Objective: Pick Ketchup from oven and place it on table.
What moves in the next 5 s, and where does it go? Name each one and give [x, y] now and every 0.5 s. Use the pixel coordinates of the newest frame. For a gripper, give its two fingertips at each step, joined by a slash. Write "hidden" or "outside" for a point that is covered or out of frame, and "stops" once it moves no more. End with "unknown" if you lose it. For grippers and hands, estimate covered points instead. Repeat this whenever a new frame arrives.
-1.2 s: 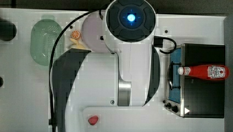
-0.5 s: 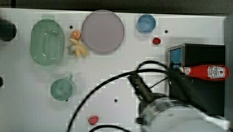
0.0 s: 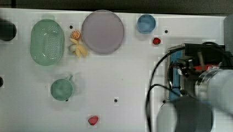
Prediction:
red ketchup bottle: [205, 72] [205, 72] [205, 72] [205, 72] [208, 71] [210, 74] [214, 69] hidden hidden hidden hidden
gripper: [186, 92]/[179, 67] [205, 94]/[203, 73] [219, 81]/[220, 61] [212, 79]/[214, 61] [208, 80]/[210, 66] [212, 82]/[214, 68] [221, 79]/[220, 63] [176, 63]/[169, 44] [125, 71]/[115, 57] [123, 76]/[116, 65] [127, 82]/[121, 72]

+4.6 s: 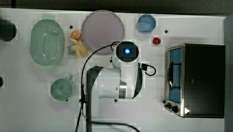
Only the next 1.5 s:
gripper: [125, 77]/[118, 66] [128, 81]/[120, 69] [129, 82]/[121, 69] [133, 60]/[122, 41]

